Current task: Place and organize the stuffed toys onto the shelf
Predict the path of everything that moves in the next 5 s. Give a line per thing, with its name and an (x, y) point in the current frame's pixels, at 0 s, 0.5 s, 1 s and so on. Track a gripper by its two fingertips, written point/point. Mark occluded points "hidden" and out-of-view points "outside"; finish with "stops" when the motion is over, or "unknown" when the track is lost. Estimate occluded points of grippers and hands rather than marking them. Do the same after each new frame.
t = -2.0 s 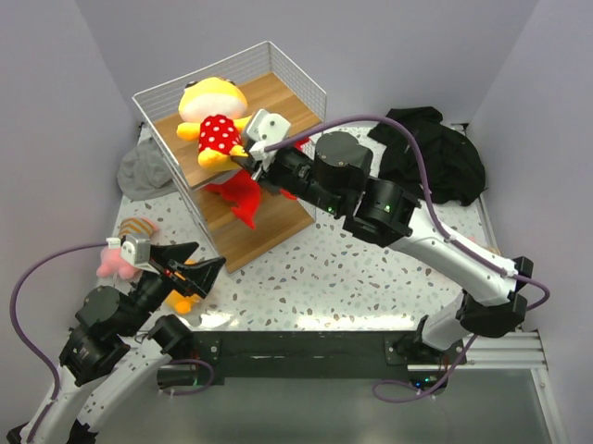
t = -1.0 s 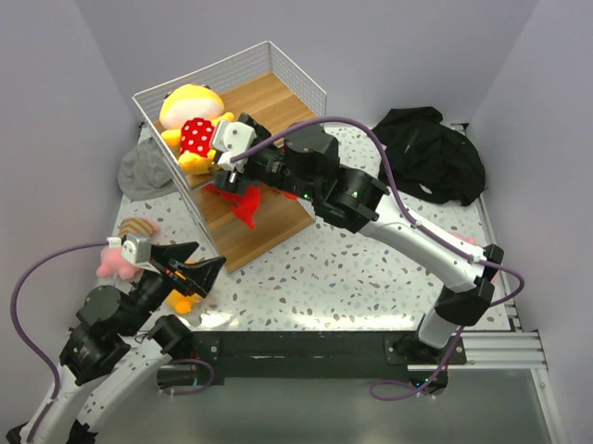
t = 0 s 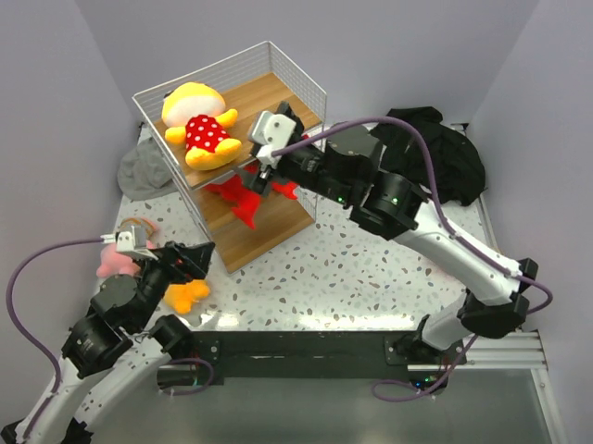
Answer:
yellow plush toy in red polka-dot dress: (178, 279) (178, 279) (178, 279) (178, 278) (136, 234) (87, 170) (121, 131) (214, 164) (239, 192) (244, 197) (268, 158)
robot's left gripper: (183, 243)/(211, 242) (158, 264)/(180, 242) (164, 291)/(179, 266) (179, 281)/(179, 280) (153, 246)/(153, 246) (80, 198)/(80, 198) (116, 152)/(116, 152) (181, 191)/(181, 191) (206, 209)/(207, 209) (208, 209)/(209, 210) (194, 179)/(224, 230)
robot's right gripper: (233, 164)/(253, 121) (274, 187)/(298, 144) (293, 204)/(316, 163) (291, 206)/(313, 166) (288, 204)/(310, 165) (281, 178)/(306, 143) (272, 173)/(294, 132) (301, 176)/(315, 136) (286, 178)/(294, 146) (273, 179)/(274, 175) (320, 152)/(321, 152)

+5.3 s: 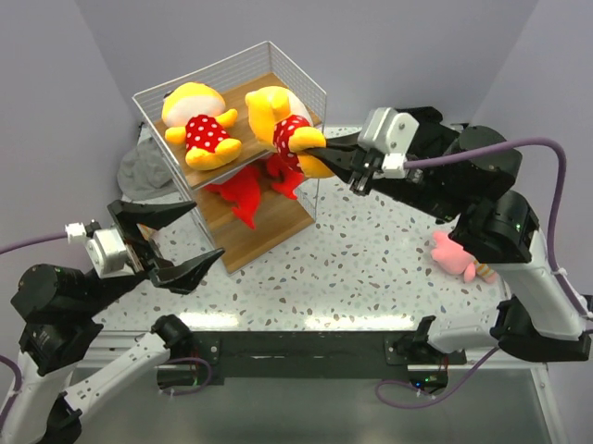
yellow plush toy in red polka-dot dress: (285, 128) (279, 117) (281, 109) (272, 109) (264, 104) (263, 102) (264, 103) (265, 99) (268, 91) (267, 92) (264, 95)
robot's left gripper: (196, 203)/(223, 246) (201, 227)/(226, 262) (197, 237)/(222, 270) (188, 239)/(214, 272) (190, 240)/(215, 274) (193, 239)/(217, 274) (194, 238)/(217, 273) (193, 238)/(217, 272) (198, 237)/(222, 270) (201, 237)/(225, 268) (200, 238)/(226, 264)
robot's right gripper: (307, 140)/(307, 139) (284, 153)/(284, 153) (283, 139)/(283, 138) (280, 141)/(280, 137) (277, 147)/(272, 126) (284, 154)/(279, 119) (288, 148)/(288, 143) (277, 145)/(277, 141) (286, 133)/(286, 129) (282, 154)/(283, 141) (315, 192)/(329, 174)

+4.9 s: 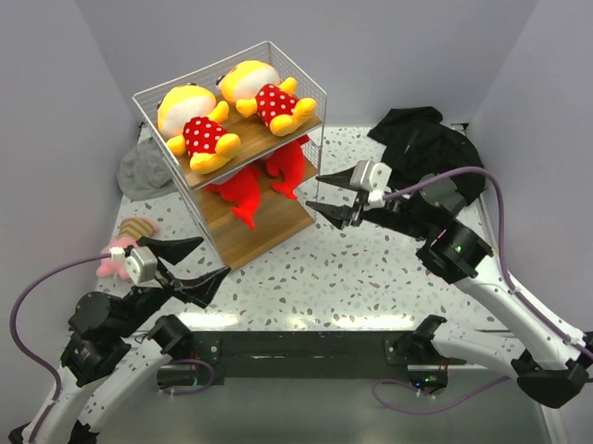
pink plush toy in striped shirt: hidden hidden (464, 256) (466, 259) (463, 254) (457, 250) (421, 245) (386, 247) (379, 227) (386, 221) (388, 221)
robot's right gripper: (307, 200)/(316, 177) (360, 217)/(382, 223) (431, 234)/(450, 245) (436, 238)/(454, 245) (432, 237)/(457, 243) (442, 241)/(443, 241) (399, 228)/(400, 227) (370, 239)/(371, 238) (359, 218)/(368, 212) (360, 186)/(376, 177) (386, 176)/(408, 174)

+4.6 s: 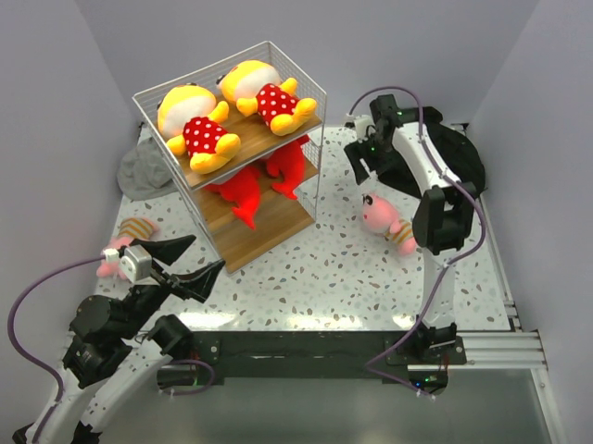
pink plush toy in striped shirt: (387, 221) (388, 221) (398, 212) (401, 207) (404, 203) (393, 205) (381, 206) (344, 241) (301, 238) (290, 211) (283, 203)
robot's right gripper: (360, 183)/(378, 173) (391, 179)/(412, 178) (398, 214)/(414, 218) (432, 214)/(448, 226) (425, 211)/(438, 223) (422, 212)/(431, 221) (404, 215)/(404, 215) (366, 248)/(367, 248) (322, 250)/(322, 251) (306, 222)/(306, 222) (291, 214)/(292, 214)

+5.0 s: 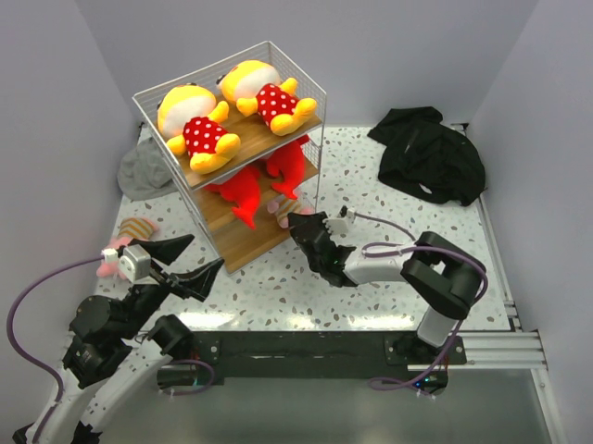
pink plush toy in striped shirt: (127, 249) (127, 249) (127, 249) (127, 249) (127, 249) (127, 249) (127, 249) (127, 249) (131, 246) (99, 174) (81, 106)
robot's left gripper: (193, 235)/(222, 257) (193, 235)/(221, 257) (178, 234)/(209, 244) (148, 240)/(180, 230) (148, 256)/(175, 233) (147, 260)/(165, 230) (132, 255)/(142, 222) (123, 258)/(125, 226) (129, 253)/(129, 252) (94, 191)/(94, 191) (80, 127)/(80, 127)
robot's right gripper: (291, 215)/(291, 215) (288, 218)/(290, 222) (291, 217)/(291, 217) (286, 214)/(291, 224) (301, 223)/(309, 234) (333, 232)/(342, 241) (351, 236)/(361, 243) (356, 240)/(368, 246) (359, 240)/(371, 245) (354, 224)/(373, 223) (360, 207)/(379, 198)

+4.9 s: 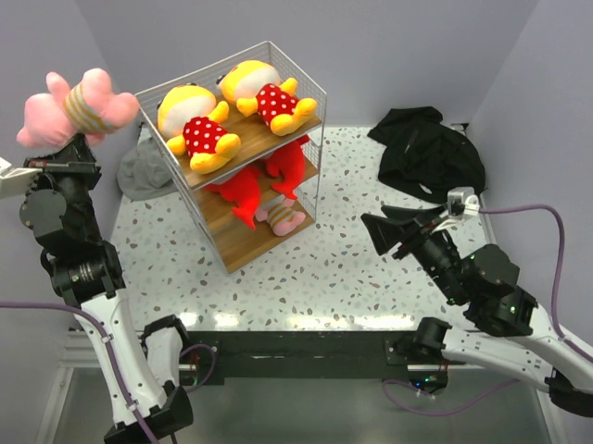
pink plush toy in striped shirt: (76, 111) (118, 70) (161, 128) (173, 152) (172, 152) (171, 151) (171, 152) (240, 183) (266, 256) (277, 274) (267, 261)
robot's left gripper: (77, 136)/(77, 136) (110, 87)/(110, 87) (152, 134)/(152, 134) (164, 156)/(164, 156) (164, 155)/(164, 155) (163, 155)/(163, 155) (163, 157)/(163, 157) (147, 129)/(165, 162) (107, 89)/(139, 91) (109, 121)/(147, 119) (106, 144)/(139, 133)
robot's right gripper: (361, 213)/(379, 205) (349, 195)/(368, 174) (272, 191)/(285, 153) (254, 198)/(261, 154) (237, 211)/(239, 168) (228, 224)/(228, 181) (216, 197)/(216, 193) (276, 224)/(276, 223) (314, 277)/(314, 276) (301, 285)/(301, 284) (288, 268)/(288, 268)

